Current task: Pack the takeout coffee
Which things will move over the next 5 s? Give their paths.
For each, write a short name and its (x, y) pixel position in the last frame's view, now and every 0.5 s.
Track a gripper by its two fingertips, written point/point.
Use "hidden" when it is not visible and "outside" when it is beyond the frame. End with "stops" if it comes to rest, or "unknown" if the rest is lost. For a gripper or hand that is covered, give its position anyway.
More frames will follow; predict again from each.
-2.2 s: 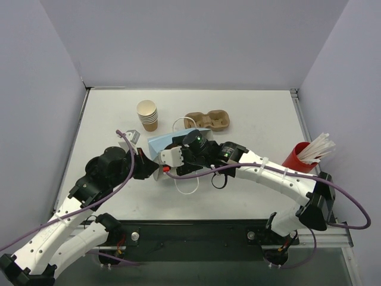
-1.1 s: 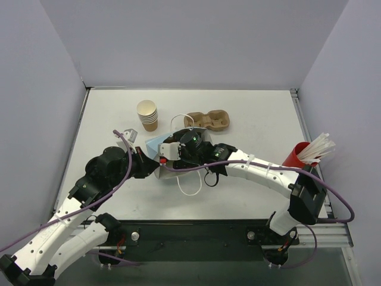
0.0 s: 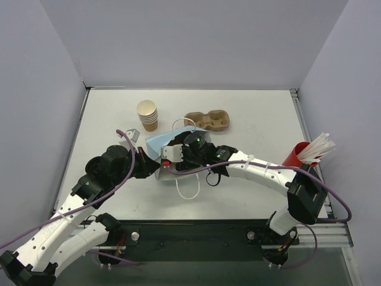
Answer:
robot's left gripper: (160, 165)/(160, 165) (160, 166)/(160, 166) (161, 166)/(161, 166) (160, 165)/(160, 165) (160, 164)/(160, 164) (161, 164)/(161, 164) (160, 162)/(160, 162) (160, 161)/(160, 161) (160, 160)/(160, 160) (161, 158)/(161, 158) (161, 157)/(161, 157)
robot's right gripper: (187, 155)/(187, 139) (189, 155)/(188, 140) (188, 154)/(188, 140) (187, 152)/(187, 138) (186, 152)/(187, 138) (185, 150)/(187, 136) (186, 151)/(188, 135) (189, 154)/(191, 135) (189, 154)/(192, 133) stops

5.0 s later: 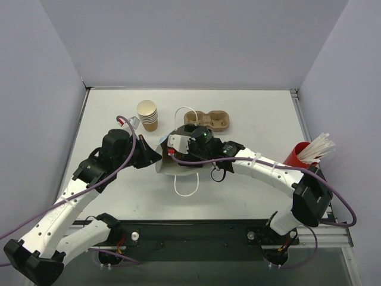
light blue paper bag: (185, 151) (186, 150) (187, 150) (187, 145) (187, 139) stops
robot's left gripper: (161, 157)/(161, 157) (161, 154)/(161, 154) (163, 153)/(163, 153) (158, 146)/(163, 144) (143, 130)/(160, 126) (131, 142)/(152, 138) (129, 153)/(151, 150) (127, 166)/(149, 163) (128, 164)/(150, 164) (126, 160)/(150, 162) (126, 159)/(149, 161)
robot's right gripper: (191, 155)/(195, 134) (193, 156)/(197, 139) (190, 153)/(193, 139) (191, 144)/(195, 131) (190, 121)/(199, 108) (226, 109)/(247, 104) (303, 132)/(319, 141) (306, 153)/(320, 162) (304, 162)/(313, 168) (303, 165)/(307, 168) (306, 162)/(312, 166)

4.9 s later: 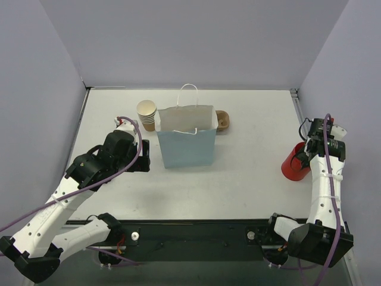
white wrapped straw: hidden hidden (312, 149) (318, 142) (293, 117) (234, 100) (200, 113) (200, 124) (199, 129) stops
robot's left gripper: (126, 160)/(149, 162) (125, 159)/(148, 160) (125, 157)/(149, 159) (125, 156)/(149, 158) (126, 151)/(150, 153) (125, 137)/(150, 138) (118, 138)/(143, 136) (119, 138)/(145, 136) (127, 133)/(151, 133) (139, 137)/(160, 139) (142, 137)/(163, 138)
robot's right gripper: (305, 162)/(312, 167) (311, 161)/(312, 161) (323, 155)/(323, 155) (336, 148)/(337, 148) (333, 129)/(333, 129) (242, 96)/(242, 96) (202, 117)/(202, 117) (193, 109)/(198, 109) (217, 111)/(238, 115) (231, 124)/(253, 128) (231, 125)/(254, 129)

